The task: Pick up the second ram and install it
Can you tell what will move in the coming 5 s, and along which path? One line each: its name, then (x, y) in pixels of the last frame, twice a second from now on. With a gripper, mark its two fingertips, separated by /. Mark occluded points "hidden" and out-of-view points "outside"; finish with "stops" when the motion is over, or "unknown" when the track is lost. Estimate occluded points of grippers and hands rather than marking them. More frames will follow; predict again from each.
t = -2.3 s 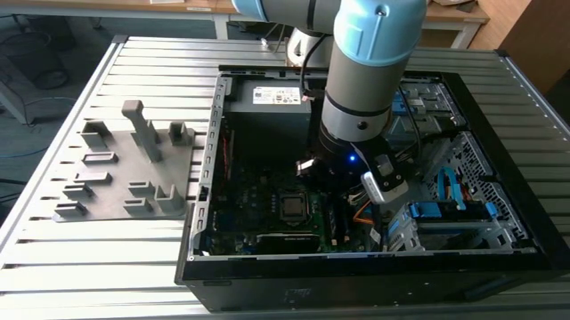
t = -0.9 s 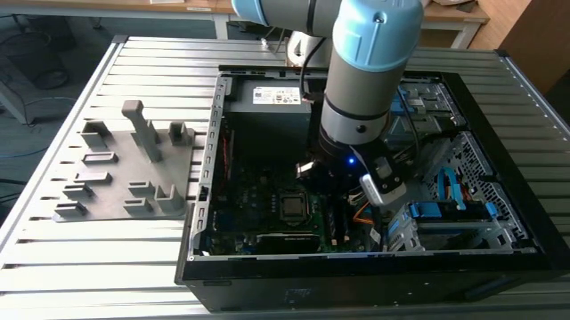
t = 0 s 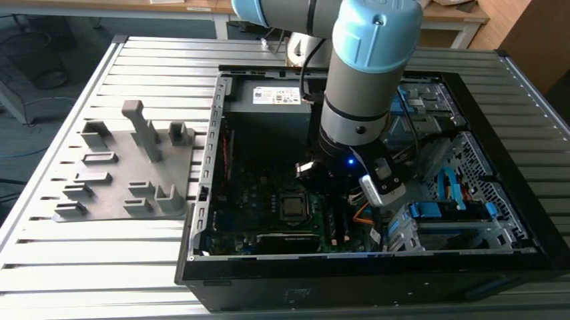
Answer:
gripper: (332, 202)/(327, 202) (334, 200)/(327, 200) (335, 192)/(329, 192) (333, 186)/(333, 186) (333, 186)/(332, 186) (333, 186)/(332, 186) (333, 186)/(332, 186) (331, 183)/(331, 183) (329, 177)/(329, 177) stops

